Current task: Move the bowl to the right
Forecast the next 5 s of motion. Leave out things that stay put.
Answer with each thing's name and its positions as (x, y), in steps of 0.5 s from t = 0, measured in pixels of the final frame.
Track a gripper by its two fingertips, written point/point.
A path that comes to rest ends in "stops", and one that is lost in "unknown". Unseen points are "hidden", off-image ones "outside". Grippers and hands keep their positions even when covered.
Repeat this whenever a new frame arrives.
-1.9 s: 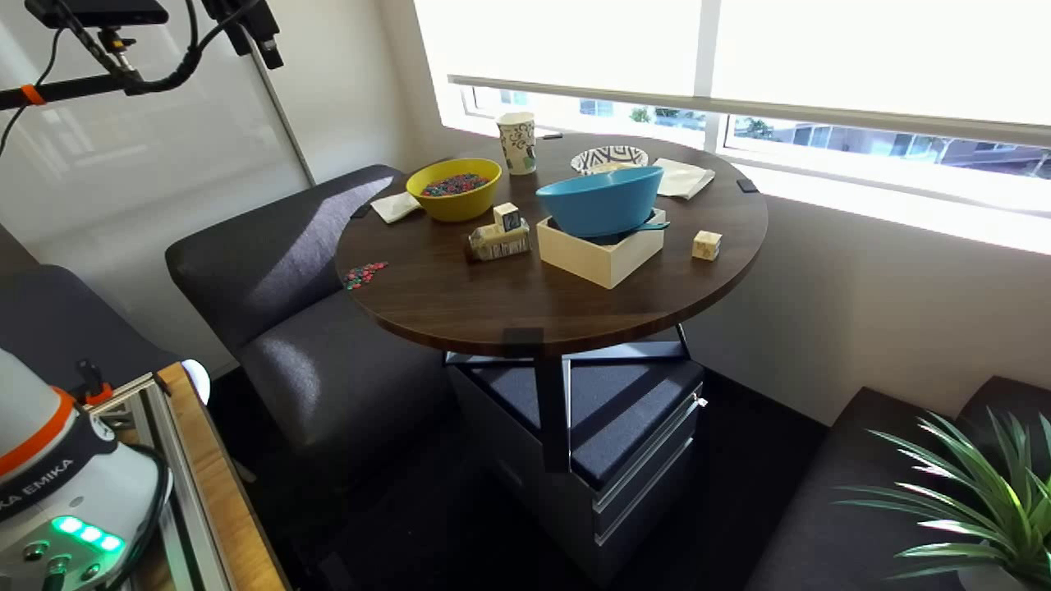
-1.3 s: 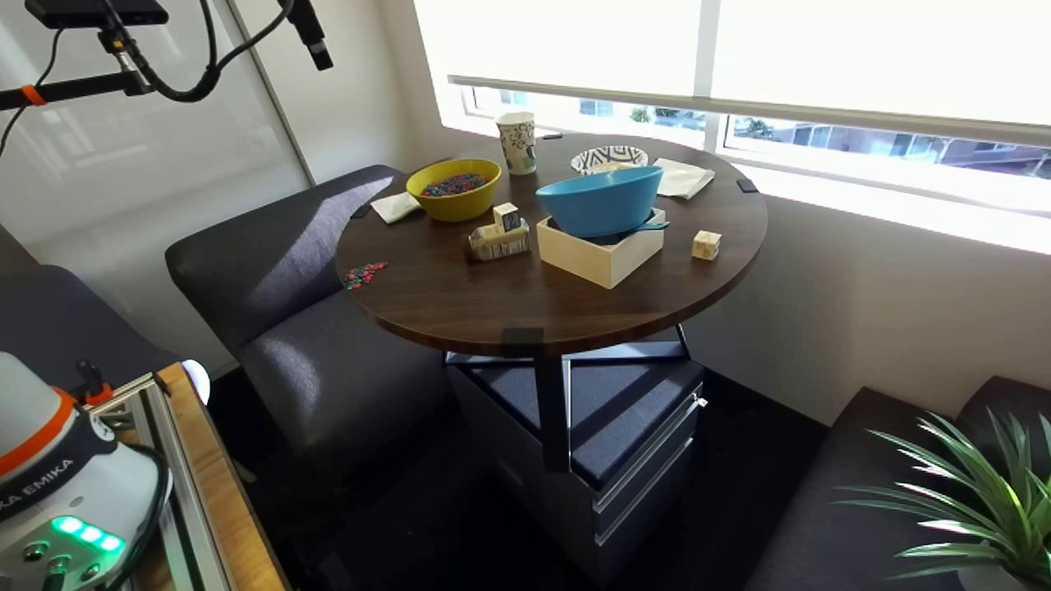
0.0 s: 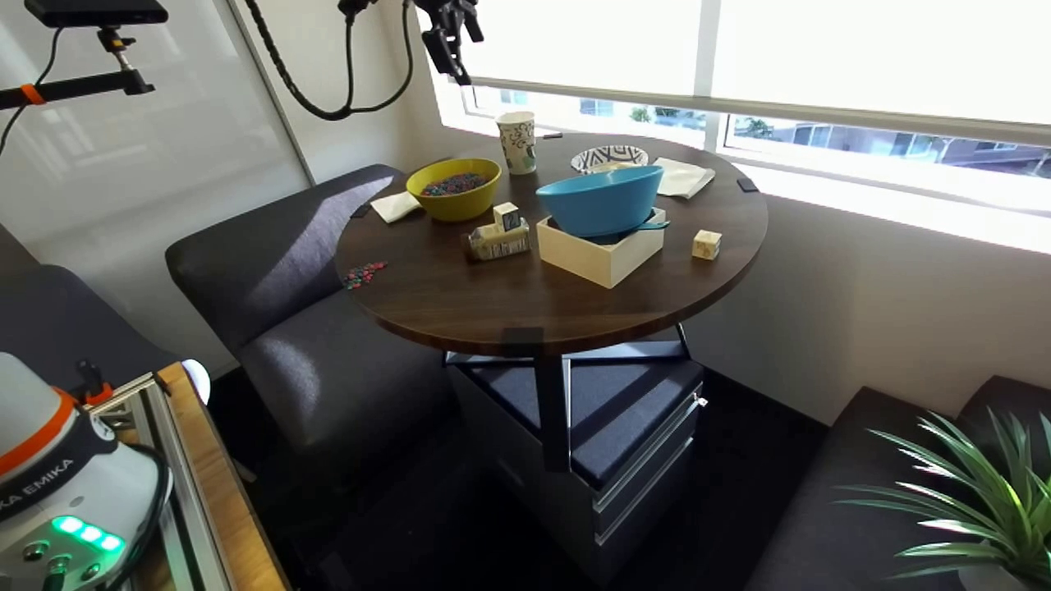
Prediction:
black and white patterned bowl: (609, 164) (609, 164) (609, 164) (609, 164) (609, 164) (609, 164) (609, 164) (609, 164) (610, 164) (610, 143) (606, 103)
gripper: (468, 84)/(480, 44) (475, 81)/(487, 41) (484, 77)/(496, 36) (539, 93)/(559, 51) (556, 102)/(579, 62) (571, 144)/(596, 108) (571, 172)/(595, 139) (576, 190)/(598, 160) (589, 189)/(601, 173) (596, 175)/(598, 171) (592, 112)/(593, 109)

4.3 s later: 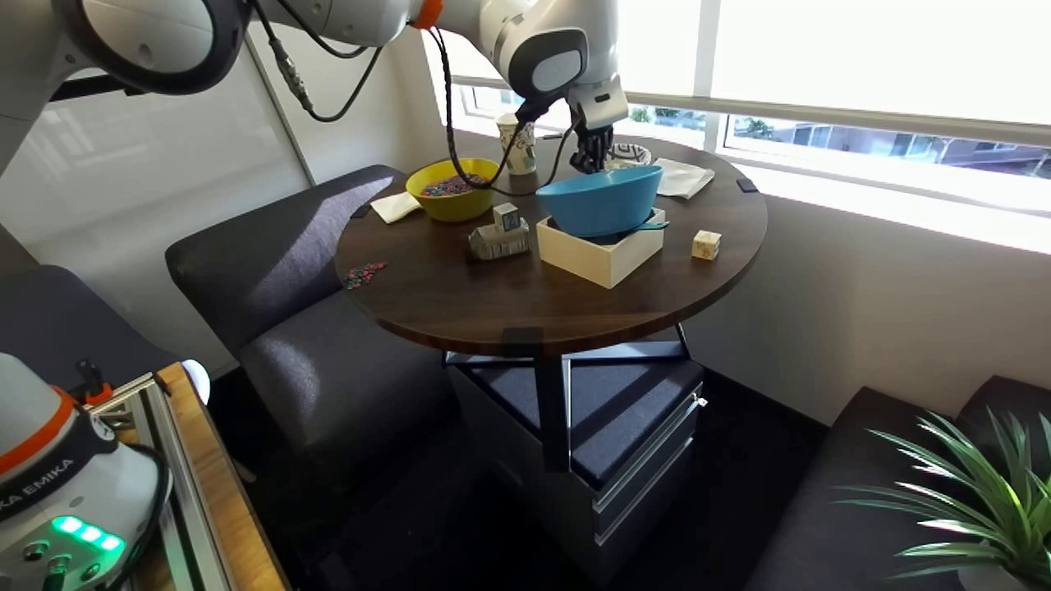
black and white patterned bowl: (613, 161) (608, 122) (592, 70) (570, 41) (553, 51) (527, 83) (493, 143) (474, 185) (483, 201) (483, 233) (483, 265)
gripper: (593, 183)/(598, 176) (596, 151)/(597, 148) (577, 72)/(578, 70) (557, 32)/(558, 28) (532, 45)/(533, 42) (490, 102)/(491, 98) (420, 195)/(421, 190) (425, 209)/(426, 204) (440, 238)/(442, 234) (439, 282)/(445, 272) (422, 290)/(452, 246)

